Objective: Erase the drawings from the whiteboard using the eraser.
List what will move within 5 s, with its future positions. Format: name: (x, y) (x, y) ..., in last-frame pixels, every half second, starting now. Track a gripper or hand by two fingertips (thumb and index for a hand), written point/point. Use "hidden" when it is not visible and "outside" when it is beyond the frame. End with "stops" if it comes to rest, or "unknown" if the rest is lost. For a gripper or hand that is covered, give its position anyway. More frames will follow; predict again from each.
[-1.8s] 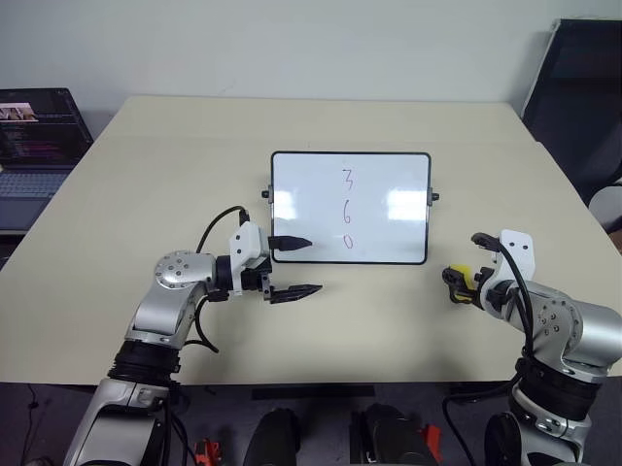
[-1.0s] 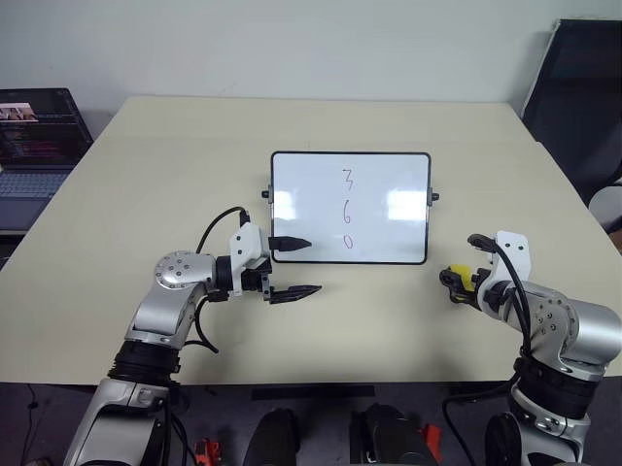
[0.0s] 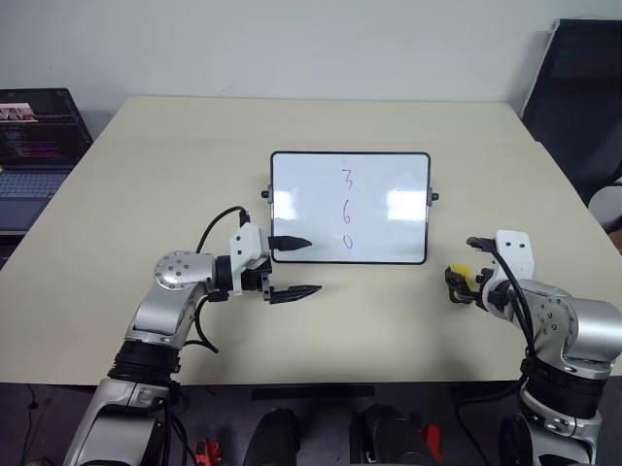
right gripper: (447, 271)/(490, 270) (445, 272)/(487, 271) (446, 271)/(488, 270) (447, 270)/(490, 269) (454, 255)/(498, 255) (478, 216)/(526, 216) (488, 204)/(536, 205) (483, 198)/(533, 200) (491, 199)/(539, 201) (502, 198)/(549, 201) (498, 197)/(546, 200)
human hand: outside (620, 398)/(587, 336) (611, 414)/(589, 351) (618, 410)/(598, 343) outside outside outside outside outside outside outside

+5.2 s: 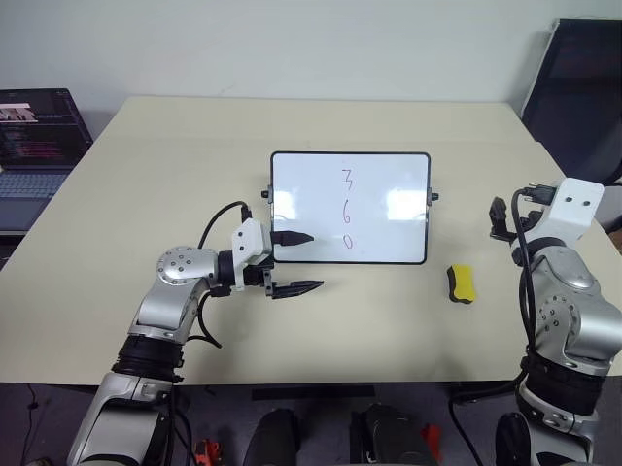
right gripper: (497, 197)/(545, 200) (489, 195)/(538, 198) (488, 196)/(537, 199) (499, 196)/(539, 199) (510, 197)/(539, 200) (518, 206)/(527, 207) (499, 223)/(511, 224) (469, 240)/(511, 242) (452, 262)/(495, 262) (447, 273)/(487, 272) (453, 276)/(475, 274)

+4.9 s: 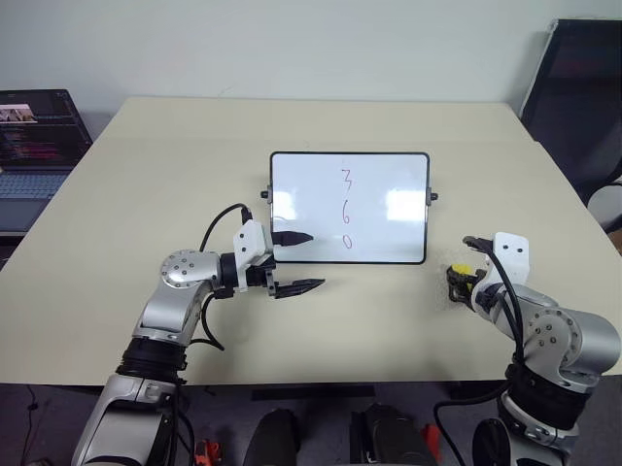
yellow and black eraser: (462, 284) (470, 262) (479, 233) (451, 187) (397, 160) (376, 160) (357, 162) (351, 166) (342, 184) (346, 184) (363, 149)
left gripper: (314, 238)/(326, 281) (313, 237)/(326, 279) (313, 235)/(326, 277) (301, 217)/(327, 251) (288, 221)/(320, 248) (289, 220)/(321, 246) (288, 220)/(322, 246) (285, 225)/(320, 249) (277, 220)/(313, 246) (279, 220)/(314, 245) (283, 218)/(319, 243)
right gripper: (450, 275)/(480, 274) (459, 255)/(482, 252) (467, 228)/(491, 224) (438, 187)/(462, 180) (386, 162)/(408, 153) (365, 163)/(387, 153) (347, 166)/(368, 154) (341, 171)/(362, 159) (332, 191)/(352, 178) (336, 191)/(356, 178) (353, 155)/(372, 142)

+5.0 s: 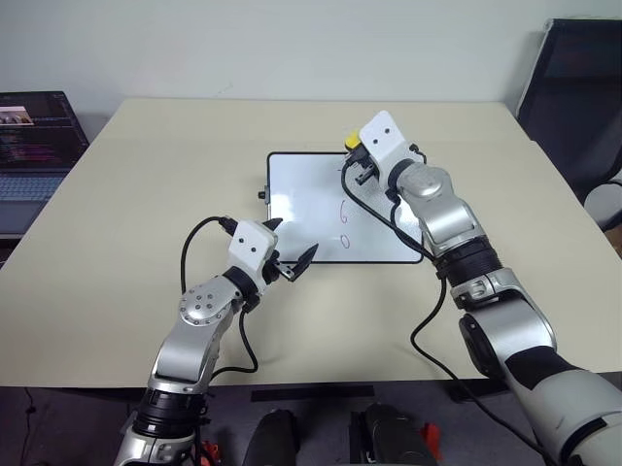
yellow and black eraser: (363, 149) (341, 169) (352, 164) (357, 165) (352, 170) (356, 163) (343, 181) (384, 187) (407, 204) (410, 221) (388, 217)
left gripper: (283, 218)/(319, 243) (280, 220)/(316, 245) (282, 220)/(318, 244) (283, 219)/(319, 243) (282, 221)/(318, 245) (282, 221)/(318, 244) (282, 218)/(318, 243) (286, 223)/(320, 249) (295, 225)/(328, 251) (294, 228)/(327, 255) (292, 232)/(324, 258)
right gripper: (353, 155)/(372, 142) (332, 176)/(350, 161) (343, 170)/(362, 156) (347, 172)/(366, 157) (343, 178)/(362, 163) (346, 170)/(365, 155) (334, 188)/(353, 173) (375, 194)/(394, 180) (401, 212)/(416, 196) (404, 229)/(418, 214) (383, 224)/(396, 208)

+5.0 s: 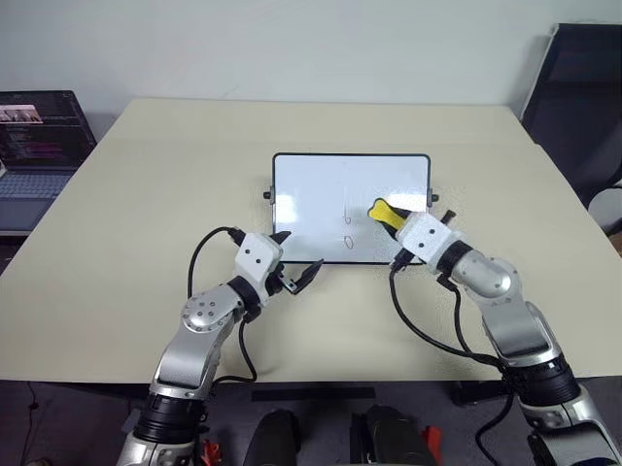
yellow and black eraser: (388, 217) (351, 202) (362, 191) (350, 209) (348, 224) (356, 187) (341, 199) (347, 216) (359, 225) (381, 234) (404, 243)
left gripper: (292, 232)/(324, 258) (284, 231)/(317, 256) (281, 232)/(315, 257) (275, 236)/(310, 261) (267, 237)/(302, 262) (275, 231)/(311, 255) (274, 231)/(310, 255) (273, 229)/(309, 254) (275, 228)/(311, 253) (279, 231)/(313, 257) (284, 233)/(316, 260)
right gripper: (383, 224)/(396, 208) (346, 210)/(357, 193) (357, 200)/(366, 183) (346, 217)/(354, 200) (345, 233)/(352, 216) (350, 196)/(361, 180) (337, 208)/(346, 190) (344, 225)/(351, 207) (356, 234)/(364, 216) (376, 241)/(389, 226) (396, 249)/(414, 236)

